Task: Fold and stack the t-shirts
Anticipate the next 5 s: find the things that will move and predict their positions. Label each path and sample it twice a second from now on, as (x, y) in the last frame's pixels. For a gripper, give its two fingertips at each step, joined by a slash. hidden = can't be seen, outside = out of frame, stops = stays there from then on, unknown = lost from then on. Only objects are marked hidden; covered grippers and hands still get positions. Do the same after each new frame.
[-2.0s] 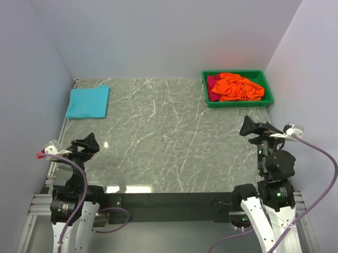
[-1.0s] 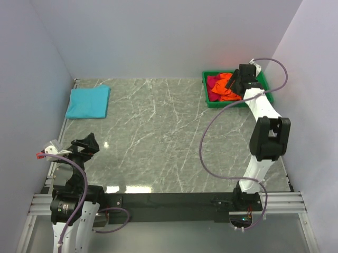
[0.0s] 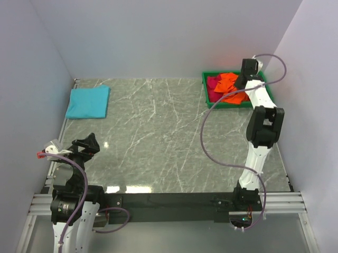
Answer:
orange t-shirt: (237, 88) (219, 75) (161, 110) (132, 138) (152, 151) (152, 151) (152, 151) (153, 151) (156, 146) (158, 145) (158, 140)
robot's left gripper: (77, 142)/(92, 133) (77, 142)/(93, 133) (78, 142)/(93, 133) (82, 139)/(97, 132) (111, 143)/(124, 135) (116, 155)/(129, 146) (115, 156)/(127, 147) (116, 156)/(127, 148) (115, 152)/(128, 142) (121, 159)/(133, 152) (126, 134)/(126, 134)
robot's right gripper: (239, 87)/(239, 87) (219, 54)/(219, 54) (159, 52)/(159, 52) (184, 125)/(185, 125) (180, 135)/(189, 133) (145, 156)/(151, 152) (152, 160)/(156, 157) (170, 124)/(170, 124) (181, 110)/(192, 109) (187, 146)/(198, 147) (191, 141)/(191, 141)

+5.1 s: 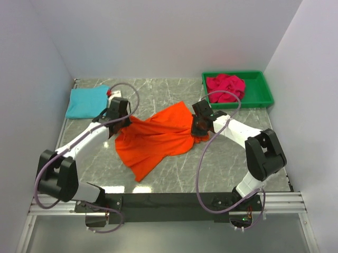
orange t-shirt: (157, 138) (158, 135) (156, 133) (155, 133) (154, 132) (151, 129) (149, 128) (150, 127) (147, 131) (150, 131) (154, 131)
robot's left gripper: (126, 121)/(127, 121) (116, 120)/(133, 114) (117, 154)/(129, 148) (124, 157)/(129, 154) (119, 136)/(119, 136) (114, 134)/(114, 134) (108, 134)/(108, 134) (104, 132)/(104, 132) (109, 135)/(109, 135) (109, 136)/(109, 136) (102, 131)/(102, 131)
robot's right gripper: (193, 135)/(193, 135) (186, 126)/(195, 127) (181, 145)/(190, 144) (189, 142)/(198, 141) (195, 139)/(203, 140) (196, 140)/(204, 142) (201, 133)/(201, 133) (212, 109)/(222, 110) (207, 123)/(213, 126) (200, 119)/(205, 122) (208, 115)/(208, 115)

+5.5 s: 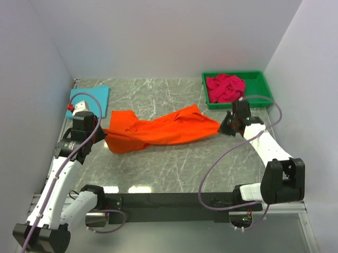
orange t-shirt: (157, 130) (161, 136) (161, 136) (161, 135) (153, 110) (139, 98) (146, 128) (157, 155) (157, 150) (157, 141) (156, 141)
robot's left gripper: (103, 131)/(103, 131) (111, 138)/(111, 138) (111, 137)/(111, 137) (110, 136)/(110, 136) (89, 90)/(89, 90) (34, 75)/(34, 75) (42, 84)/(42, 84) (107, 114)/(107, 114) (110, 105)/(110, 105) (108, 99)/(108, 99) (109, 104)/(109, 104)
robot's right gripper: (219, 131)/(219, 131) (219, 145)/(225, 149) (218, 149)/(224, 152) (217, 150)/(219, 152) (226, 98)/(226, 98) (268, 71)/(268, 71) (265, 83)/(265, 83) (219, 115)/(219, 115) (214, 106)/(214, 106) (214, 101)/(214, 101) (212, 102)/(212, 102)

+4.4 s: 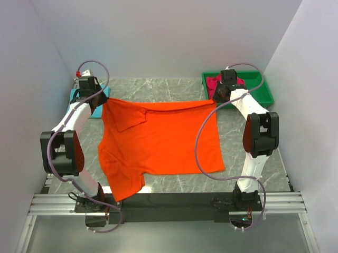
robot's left gripper: (106, 98)/(106, 98) (108, 103)/(108, 103) (108, 106)/(108, 106) (107, 109)/(107, 109) (109, 112)/(109, 112) (106, 108)/(117, 101) (114, 117)/(120, 113) (117, 129)/(121, 127) (117, 130)/(121, 127) (117, 127)/(120, 125) (119, 126)/(119, 126)

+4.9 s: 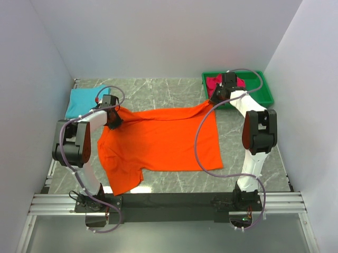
robot's left gripper: (119, 126)/(119, 126) (113, 105)/(113, 105) (111, 104)/(111, 104) (111, 121)/(111, 121) (112, 128)/(112, 128) (110, 140)/(114, 136) (99, 131)/(109, 122) (106, 118)/(114, 112) (112, 118)/(112, 117) (103, 117)/(103, 117) (102, 125)/(108, 118)
robot's right gripper: (210, 102)/(210, 102) (210, 102)/(210, 102) (211, 105)/(211, 105) (213, 106)/(213, 106) (214, 116)/(214, 116) (212, 125)/(214, 127) (211, 123)/(216, 126) (210, 119)/(216, 122) (209, 121)/(214, 124) (213, 122)/(217, 124) (212, 121)/(217, 124)

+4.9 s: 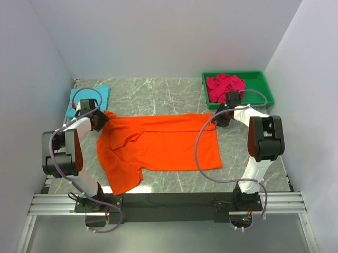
orange t-shirt: (155, 146) (155, 146) (154, 146) (154, 146) (154, 146) (154, 146) (160, 145) (168, 143) (173, 142) (172, 143) (170, 143)
robot's left gripper: (103, 126)/(108, 120) (104, 115)/(109, 109) (104, 116)/(104, 116) (95, 120)/(100, 112) (98, 119)/(110, 109) (98, 131)/(111, 124) (98, 133)/(112, 126) (107, 133)/(118, 127) (117, 142)/(124, 138) (118, 152)/(123, 149) (117, 152)/(117, 152)
robot's right gripper: (212, 121)/(217, 124) (206, 116)/(210, 119) (205, 120)/(209, 122) (207, 121)/(210, 123) (209, 117)/(213, 118) (209, 113)/(214, 115) (219, 117)/(219, 117) (224, 112)/(229, 114) (165, 124)/(167, 123) (154, 149)/(156, 147) (140, 173)/(142, 171)

